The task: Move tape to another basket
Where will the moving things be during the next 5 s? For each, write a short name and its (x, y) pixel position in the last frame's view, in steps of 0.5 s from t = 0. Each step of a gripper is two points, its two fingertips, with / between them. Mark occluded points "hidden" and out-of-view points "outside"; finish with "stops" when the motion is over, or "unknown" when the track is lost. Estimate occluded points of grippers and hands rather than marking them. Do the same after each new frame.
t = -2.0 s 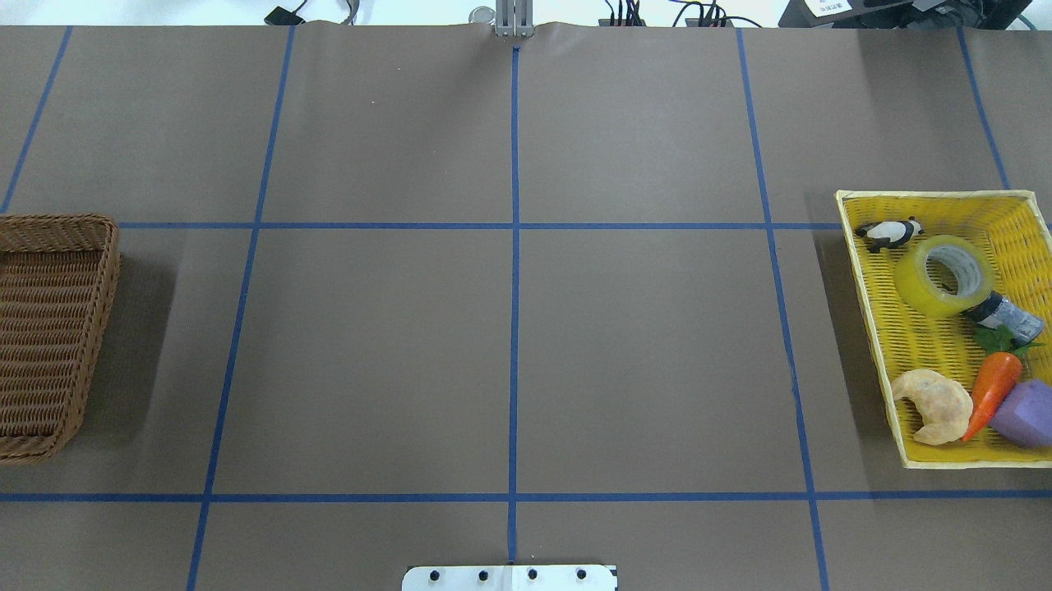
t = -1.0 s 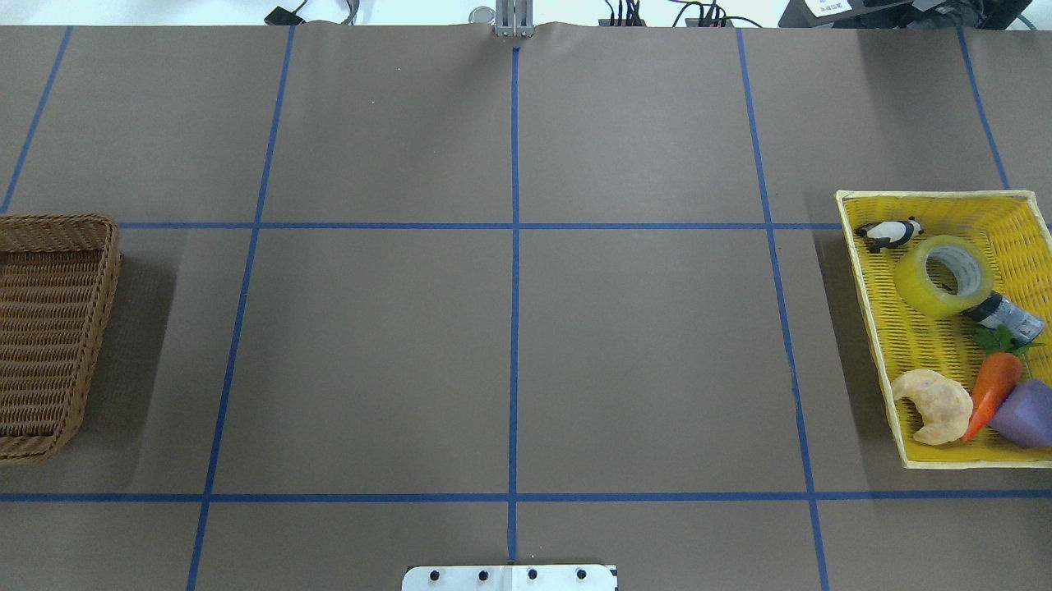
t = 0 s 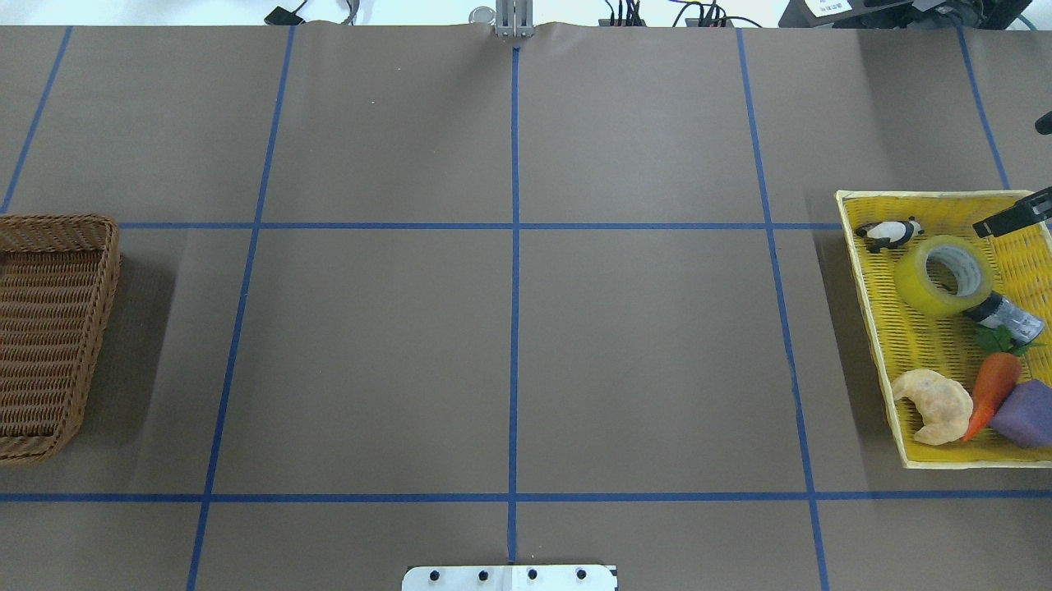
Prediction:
yellow tape roll: (944, 276) (944, 276) (943, 276) (941, 275) (949, 256) (937, 215) (887, 175) (808, 155) (719, 157) (648, 170) (604, 179)
robot's left gripper: outside outside outside outside outside outside outside outside outside outside outside/(24, 76)
robot's right gripper: (977, 232)/(1025, 209) (955, 259)/(1001, 234) (960, 272)/(992, 255) (957, 270)/(971, 262) (966, 248)/(977, 243) (963, 210)/(973, 204) (904, 160)/(915, 156) (833, 148)/(843, 143) (734, 154)/(745, 151) (663, 168)/(675, 165) (629, 177)/(642, 174)

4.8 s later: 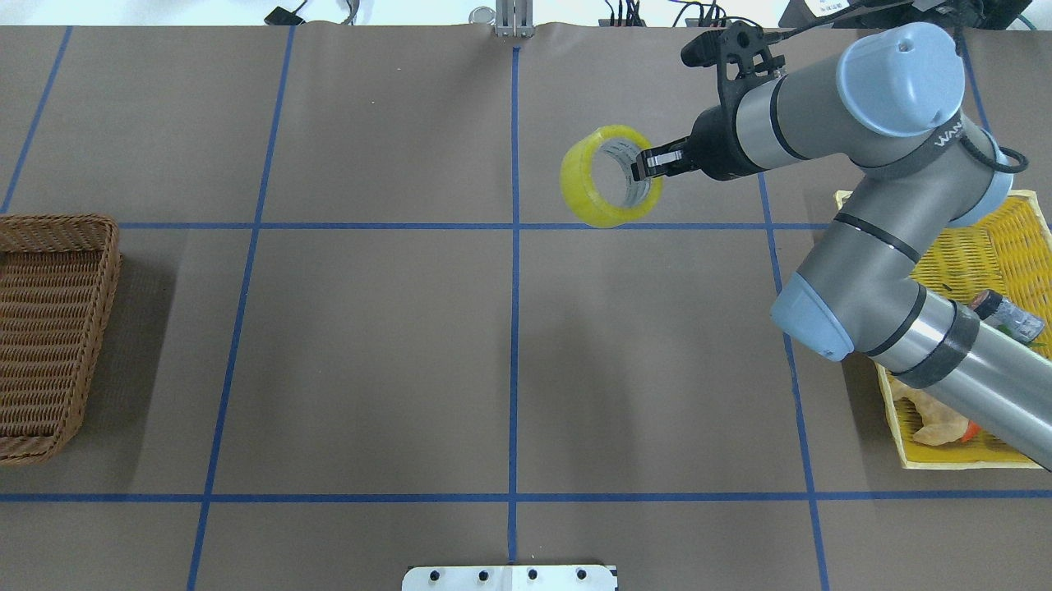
yellow tape roll: (612, 176) (594, 182) (576, 182) (551, 188) (519, 195) (485, 207) (472, 221) (464, 231) stops
robot's left gripper: outside (15, 71)/(78, 78) (194, 74)/(251, 71) (292, 121)/(339, 114) (360, 180)/(400, 176) (390, 197)/(430, 192) (406, 199)/(448, 195) (407, 199)/(449, 195) (419, 202)/(448, 198) stops
robot's right gripper: (635, 174)/(648, 171) (617, 180)/(630, 178) (601, 181)/(614, 178) (576, 188)/(589, 185) (545, 191)/(558, 188) (512, 204)/(525, 201) (500, 217)/(514, 214) (493, 224)/(507, 221) (469, 215)/(503, 212) (458, 204)/(502, 205) (480, 215)/(532, 214)

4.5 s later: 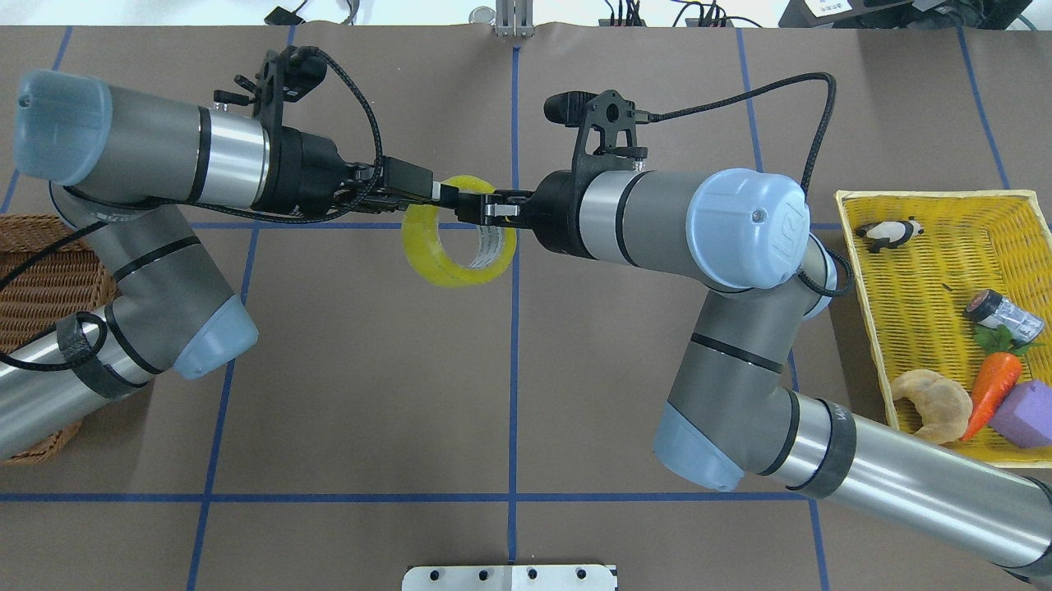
yellow tape roll: (459, 231) (456, 231) (453, 229) (391, 198) (254, 171) (99, 204) (17, 259) (1, 290) (0, 287) stops
robot's left gripper: (428, 203)/(453, 198) (427, 203)/(452, 197) (422, 201)/(447, 195) (378, 168)/(401, 161) (221, 134)/(241, 131) (53, 167)/(70, 172) outside outside stops
robot's right gripper: (459, 205)/(502, 205) (481, 215)/(532, 214) (508, 227)/(568, 224) (577, 215)/(637, 216) (701, 172)/(765, 163) (852, 166)/(916, 143) (983, 186)/(1044, 157) (1026, 195)/outside stops

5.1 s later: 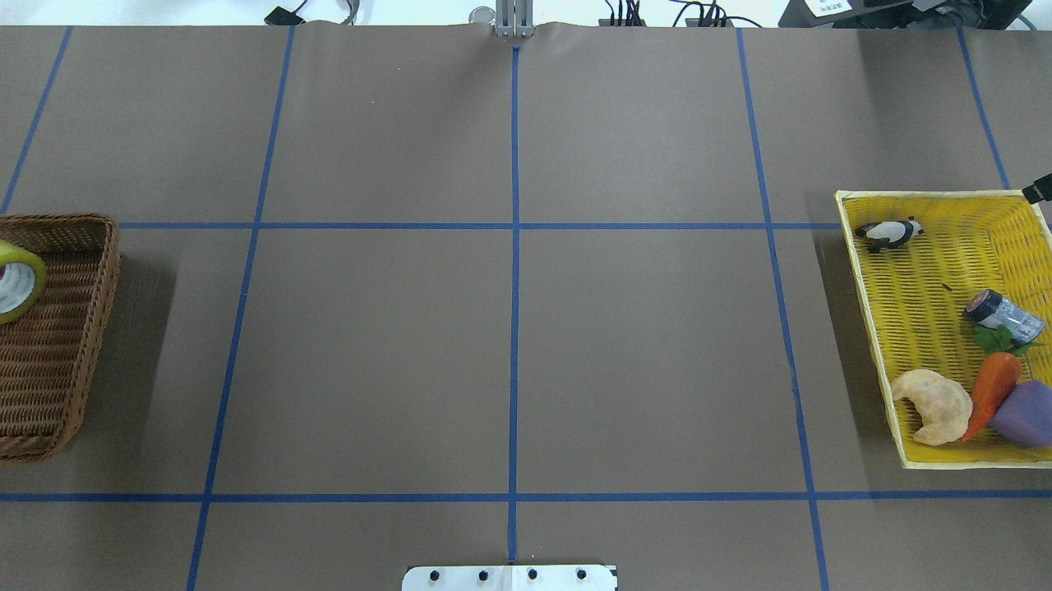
yellow tape roll: (8, 282) (3, 295) (1, 302) stops
robot's right gripper: (1028, 198)/outside (1035, 194)/outside outside outside outside outside outside outside stops

